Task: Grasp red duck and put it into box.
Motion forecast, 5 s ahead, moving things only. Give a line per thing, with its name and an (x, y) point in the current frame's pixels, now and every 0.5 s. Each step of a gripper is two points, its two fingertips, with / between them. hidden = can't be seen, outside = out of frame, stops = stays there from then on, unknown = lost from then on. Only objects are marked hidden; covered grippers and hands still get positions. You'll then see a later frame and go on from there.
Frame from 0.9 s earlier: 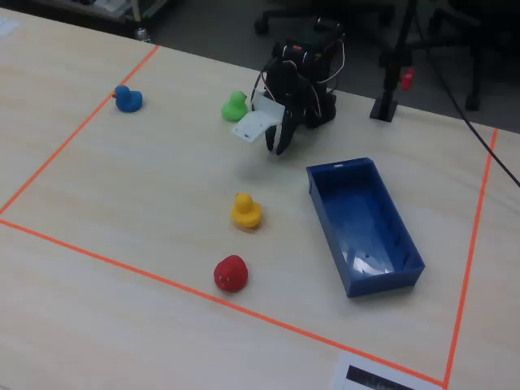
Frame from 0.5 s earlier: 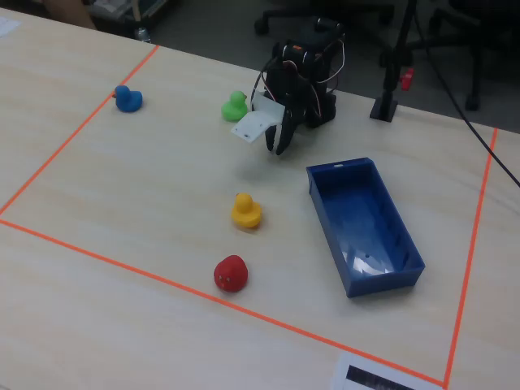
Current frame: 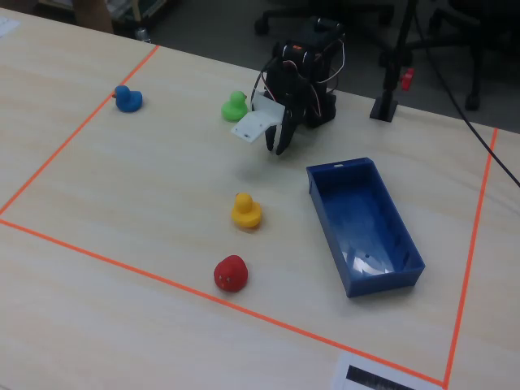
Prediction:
red duck: (231, 274) (231, 274) (231, 274) (231, 274) (231, 274) (231, 274) (231, 274) (231, 274) (240, 265) (288, 222) (336, 180)
black gripper: (271, 150)/(278, 154) (271, 150)/(276, 153) (271, 150)/(275, 153) (269, 149)/(273, 151) (258, 140)/(273, 145) (246, 157)/(288, 166) (239, 243)/(279, 257) (210, 255)/(249, 270) (221, 254)/(258, 269) (273, 215)/(301, 227) (324, 175)/(344, 186)

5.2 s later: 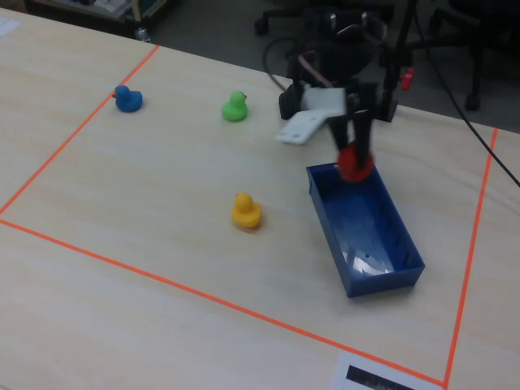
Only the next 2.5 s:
red duck: (355, 163) (371, 200) (371, 236) (379, 245) stops
black gripper: (344, 159)/(362, 169) (361, 199)/(375, 208) (351, 204)/(364, 210) (258, 157)/(263, 159) (266, 153)/(271, 155) (271, 150)/(275, 153)

